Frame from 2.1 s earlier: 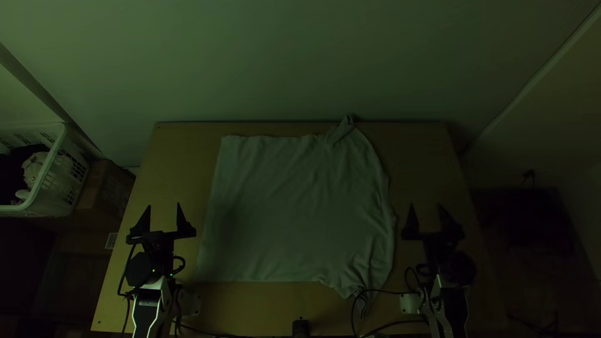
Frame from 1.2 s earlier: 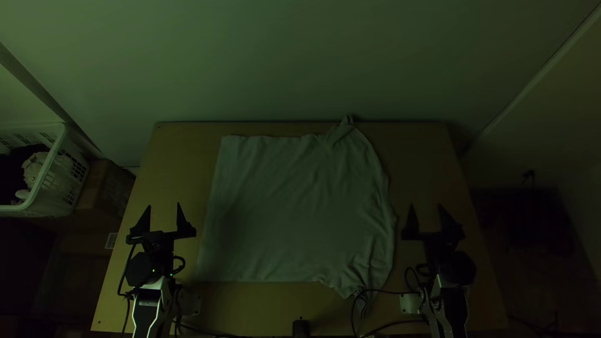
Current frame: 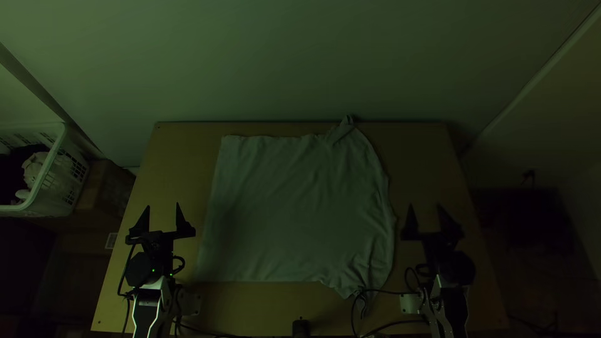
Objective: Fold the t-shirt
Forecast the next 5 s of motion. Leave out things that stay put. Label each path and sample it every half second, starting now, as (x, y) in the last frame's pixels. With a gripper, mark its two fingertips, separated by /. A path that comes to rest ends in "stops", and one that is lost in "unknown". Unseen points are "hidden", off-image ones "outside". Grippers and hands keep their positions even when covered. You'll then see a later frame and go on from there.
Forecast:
robot's left gripper: (150, 205)/(182, 203) (152, 206)/(184, 204) (152, 205)/(184, 204) (145, 193)/(180, 193) (148, 155)/(183, 157) (173, 121)/(204, 126) (190, 118)/(216, 118) (199, 129)/(222, 127) (205, 133)/(227, 132) (209, 135)/(230, 135) (214, 138)/(235, 139)
robot's right gripper: (409, 204)/(438, 203) (408, 204)/(437, 203) (413, 202)/(441, 204) (426, 184)/(457, 186) (431, 139)/(464, 142) (415, 111)/(446, 113) (387, 105)/(414, 105) (376, 108)/(400, 111) (371, 113)/(394, 117) (369, 117)/(392, 121) (366, 117)/(388, 121)

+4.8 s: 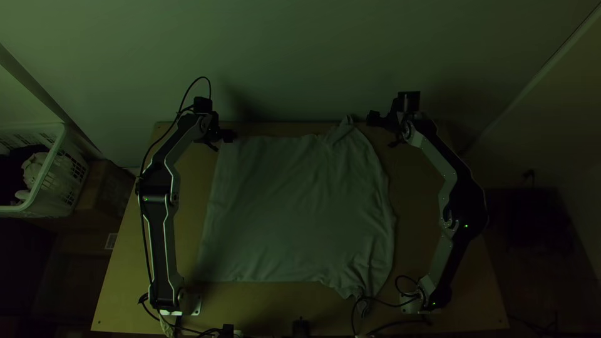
light grey t-shirt: (299, 210) (299, 210) (299, 210) (299, 210) (299, 206) (299, 206) (299, 210) (299, 215) (299, 221) stops
robot's left gripper: (212, 138)/(233, 139) (214, 138)/(235, 138) (214, 138)/(235, 138) (214, 138)/(235, 138) (208, 129)/(229, 129) (207, 134)/(228, 132) (201, 137)/(222, 135) (198, 153)/(220, 151) (195, 167)/(218, 165) (194, 184)/(217, 182) (188, 180)/(213, 179)
robot's right gripper: (368, 116)/(390, 121) (363, 123)/(384, 127) (357, 131)/(377, 135) (353, 135)/(374, 138) (360, 126)/(381, 130) (360, 133)/(381, 135) (365, 138)/(387, 139) (370, 152)/(394, 152) (374, 174)/(398, 172) (372, 196)/(396, 194) (381, 195)/(407, 196)

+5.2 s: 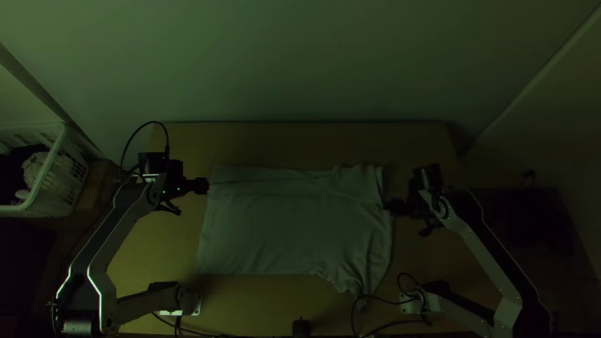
light grey t-shirt: (299, 224) (299, 224) (299, 224) (298, 224) (298, 224) (298, 224) (298, 224) (298, 224) (298, 224) (301, 218) (302, 206)
robot's left gripper: (185, 182)/(210, 183) (170, 209)/(197, 214) (169, 238)/(196, 243) (171, 240)/(197, 246) (169, 243)/(195, 250) (173, 257)/(195, 271) (181, 259)/(200, 275) (186, 258)/(203, 277) (189, 252)/(207, 270) (186, 231)/(206, 247) (186, 209)/(207, 222)
robot's right gripper: (385, 207)/(412, 208) (389, 236)/(418, 237) (375, 270)/(402, 272) (365, 272)/(391, 275) (362, 271)/(388, 272) (362, 270)/(387, 271) (362, 270)/(387, 270) (361, 269)/(386, 270) (361, 260)/(386, 262) (369, 248)/(395, 250) (378, 224)/(404, 227)

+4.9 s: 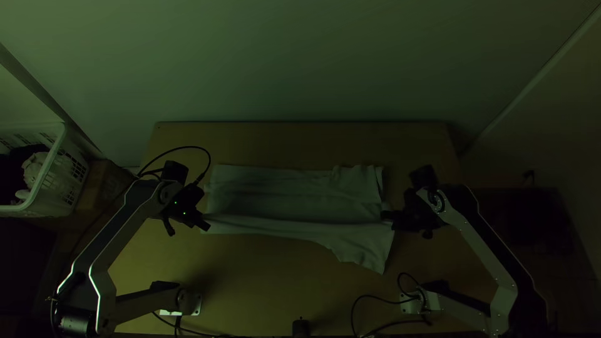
light grey t-shirt: (302, 207) (301, 201) (299, 194) (298, 191) (298, 191) (298, 191) (298, 191) (298, 191) (301, 191) (278, 190) (247, 188)
robot's left gripper: (186, 214)/(207, 228) (188, 194)/(210, 207) (195, 175)/(216, 186) (196, 168)/(216, 178) (200, 167)/(220, 173) (198, 174)/(216, 175) (200, 186)/(216, 185) (221, 184)/(236, 183) (230, 185)/(247, 184) (206, 188)/(224, 185) (162, 184)/(183, 181)
robot's right gripper: (378, 226)/(404, 229) (376, 208)/(401, 212) (371, 184)/(395, 189) (366, 175)/(388, 180) (370, 170)/(392, 173) (378, 156)/(402, 159) (383, 148)/(408, 151) (382, 150)/(408, 153) (381, 159)/(408, 162) stops

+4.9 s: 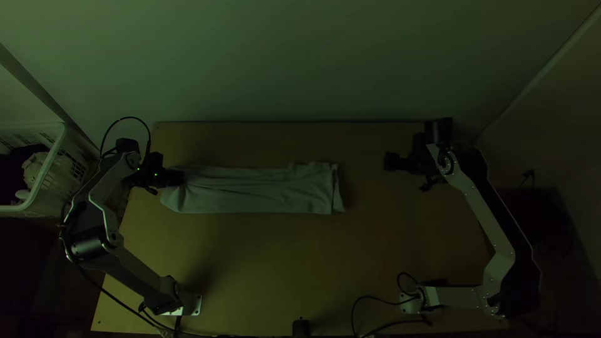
light grey t-shirt: (254, 189) (221, 187) (239, 185) (257, 186) (266, 186) (270, 186) stops
robot's left gripper: (172, 184)/(192, 181) (140, 174)/(164, 172) (187, 156)/(211, 159) (235, 157)/(259, 164) (268, 163)/(290, 174) (294, 171)/(315, 184) (276, 154)/(299, 165) (216, 124)/(244, 129) (167, 125)/(199, 128) (131, 145)/(167, 144) (129, 184)/(164, 180)
robot's right gripper: (382, 162)/(408, 165) (389, 162)/(414, 167) (389, 165)/(415, 169) (393, 174)/(419, 179) (392, 181)/(418, 185) (386, 184)/(411, 188) (386, 174)/(412, 178) (402, 147)/(430, 148) (433, 123)/(468, 124) (446, 144)/(482, 143) (447, 177)/(484, 174)

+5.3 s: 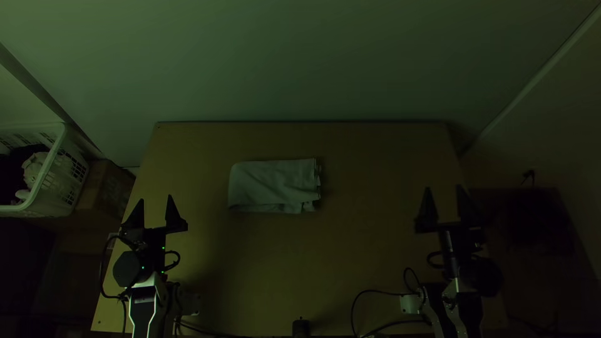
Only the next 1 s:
robot's left gripper: (142, 197)/(173, 193) (152, 205)/(182, 202) (153, 207)/(183, 203)
robot's right gripper: (426, 185)/(459, 183) (405, 203)/(431, 203) (408, 203)/(435, 204)

